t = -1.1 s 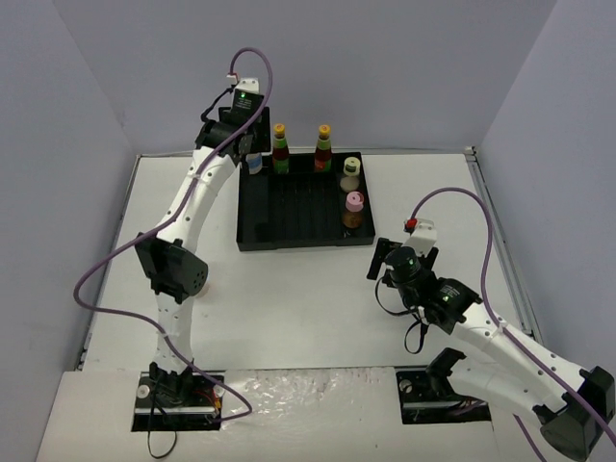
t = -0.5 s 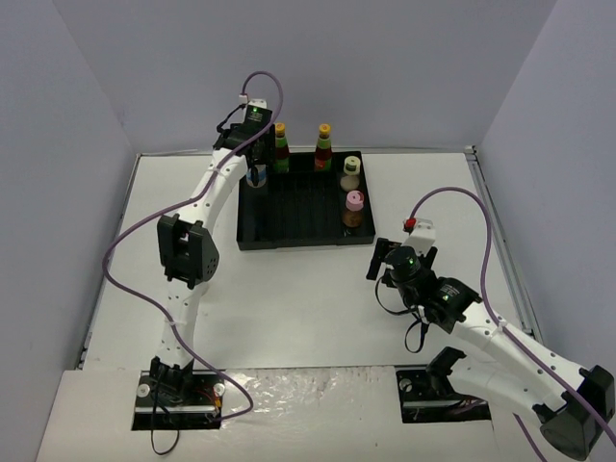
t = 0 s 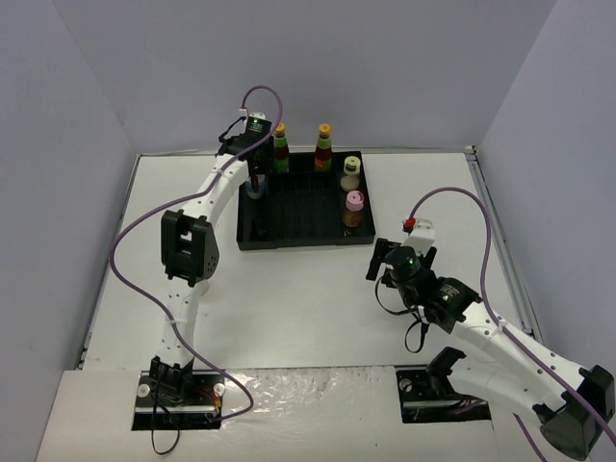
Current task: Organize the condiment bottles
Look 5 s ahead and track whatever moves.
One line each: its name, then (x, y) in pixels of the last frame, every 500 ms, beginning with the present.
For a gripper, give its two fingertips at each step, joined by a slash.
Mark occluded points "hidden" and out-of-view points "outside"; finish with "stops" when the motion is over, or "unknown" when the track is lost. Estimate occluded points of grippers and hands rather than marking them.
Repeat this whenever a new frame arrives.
white shaker with blue label and silver lid: (191, 276) (191, 276) (191, 276) (191, 276) (191, 276) (191, 276) (191, 276) (191, 276) (191, 262) (222, 214) (249, 200)
robot's left gripper: (250, 169)/(266, 168) (244, 174)/(272, 173) (230, 163)/(265, 162) (164, 242)/(203, 234) (163, 274)/(199, 264) (168, 271)/(202, 259) (174, 271)/(205, 259) (180, 274)/(202, 264) (183, 273)/(201, 265) (202, 195)/(222, 190) (243, 197)/(261, 197)

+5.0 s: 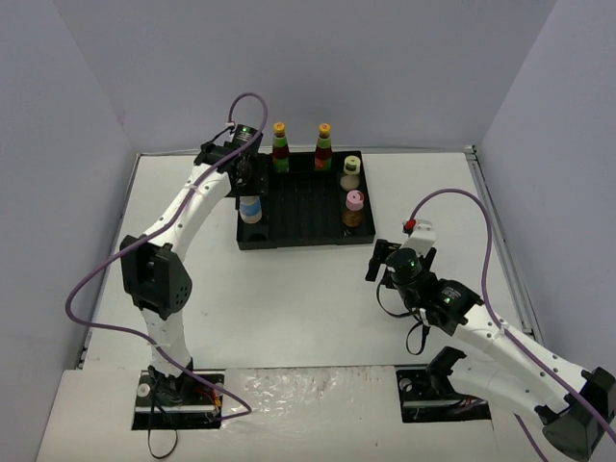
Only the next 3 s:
robot's left gripper: (242, 195)/(260, 194) (249, 193)/(267, 192) (252, 198)/(269, 198) (249, 200)/(268, 199) (240, 210)/(268, 211) (234, 206)/(266, 210) (194, 233)/(230, 238)

